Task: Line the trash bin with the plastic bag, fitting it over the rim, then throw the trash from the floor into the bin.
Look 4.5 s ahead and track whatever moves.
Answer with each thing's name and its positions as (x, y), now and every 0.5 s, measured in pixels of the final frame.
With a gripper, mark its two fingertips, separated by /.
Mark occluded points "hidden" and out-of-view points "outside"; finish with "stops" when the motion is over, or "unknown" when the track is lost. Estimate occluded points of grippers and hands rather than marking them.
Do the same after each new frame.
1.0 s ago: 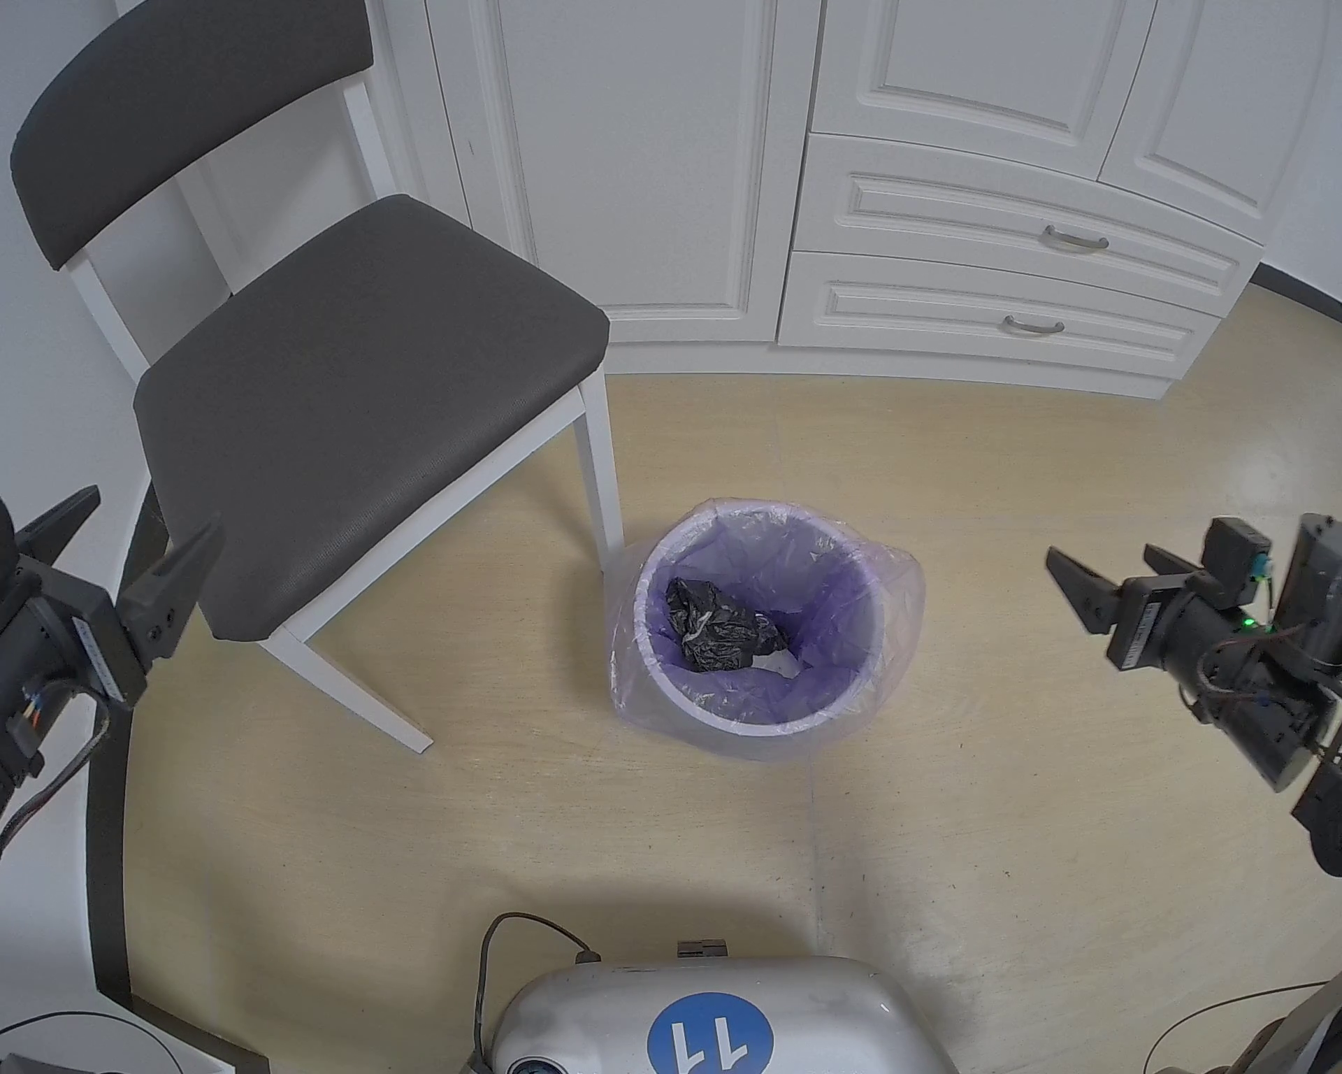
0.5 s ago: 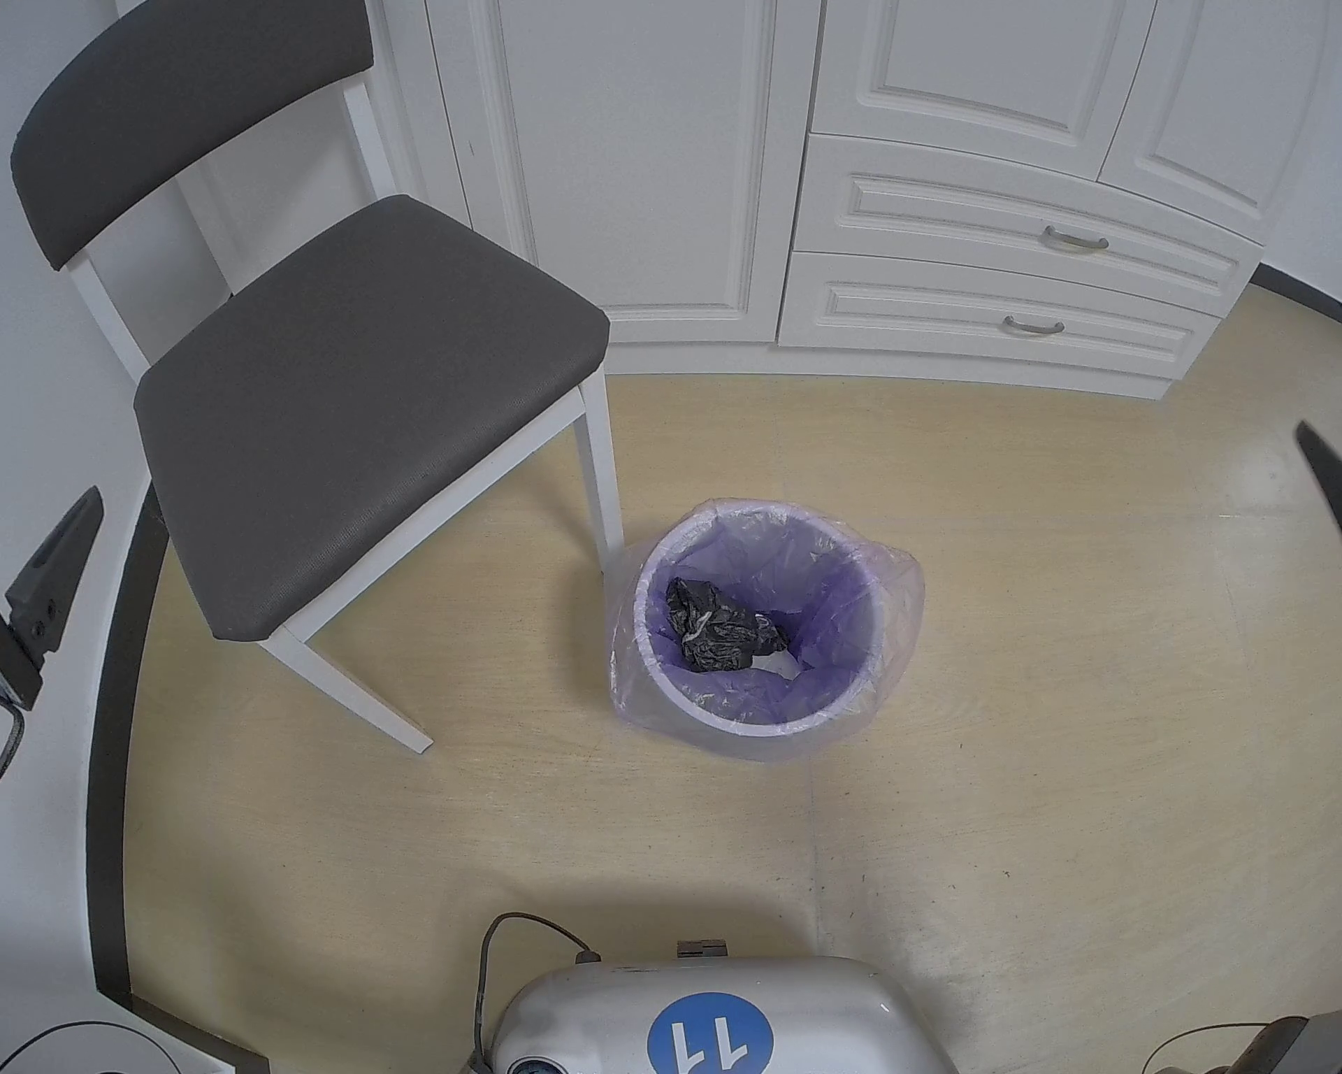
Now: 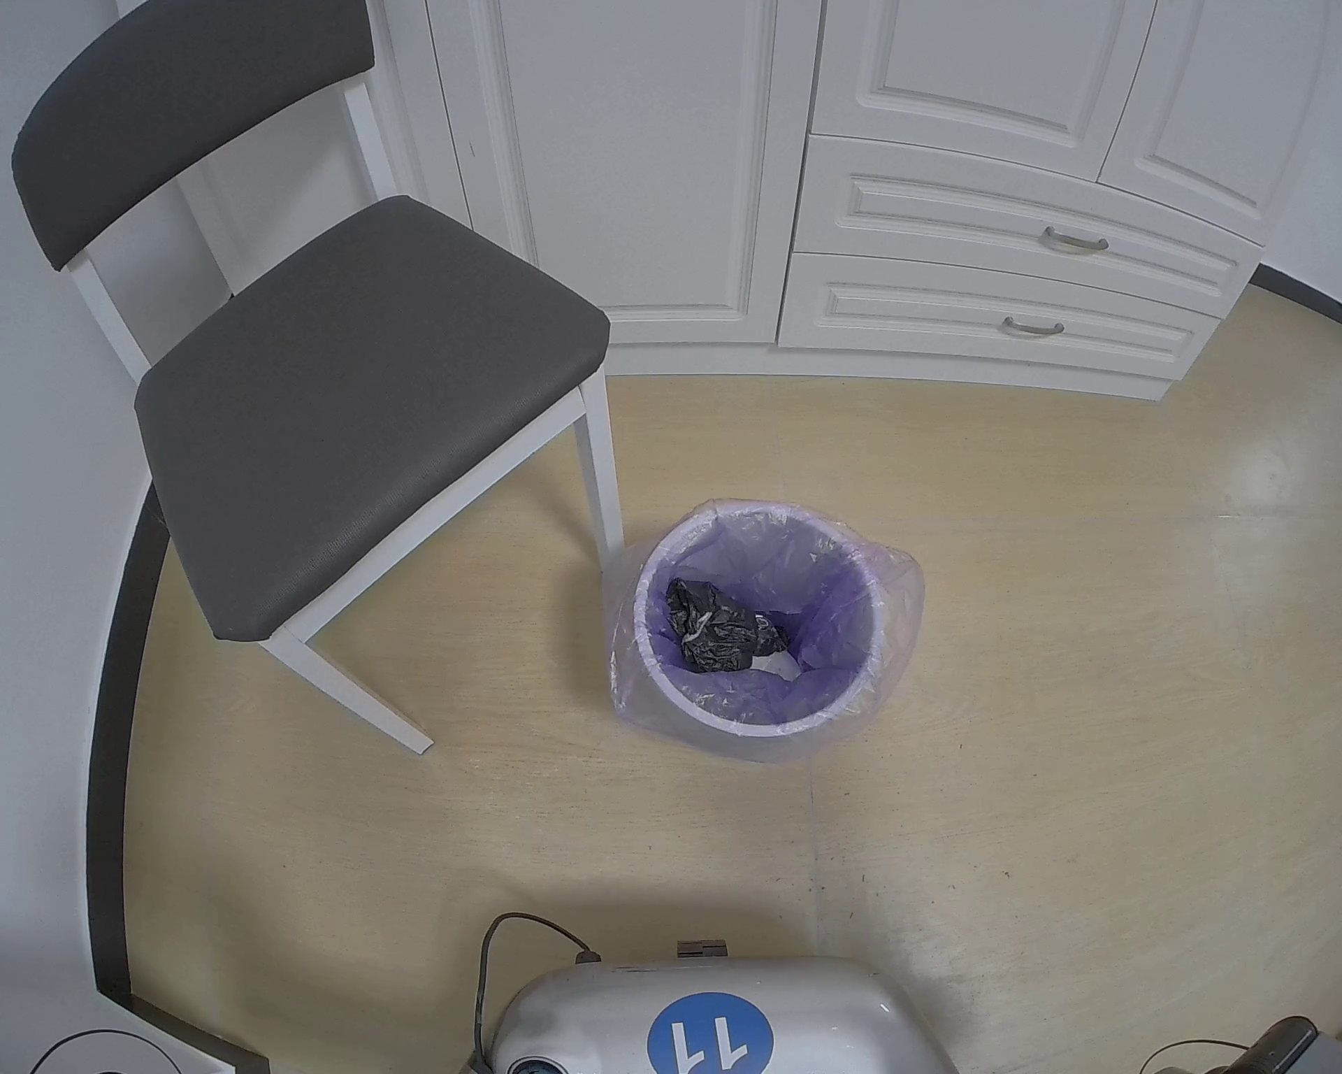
robot's left gripper: outside outside outside outside outside (28, 877)/(123, 924) (57, 903)/(155, 952) stops
robot's right gripper: outside outside outside outside outside (1341, 832)/outside (1304, 860)/outside (1265, 897)/(1334, 850) (1262, 901)/(1330, 853) (1252, 911)/(1324, 865)

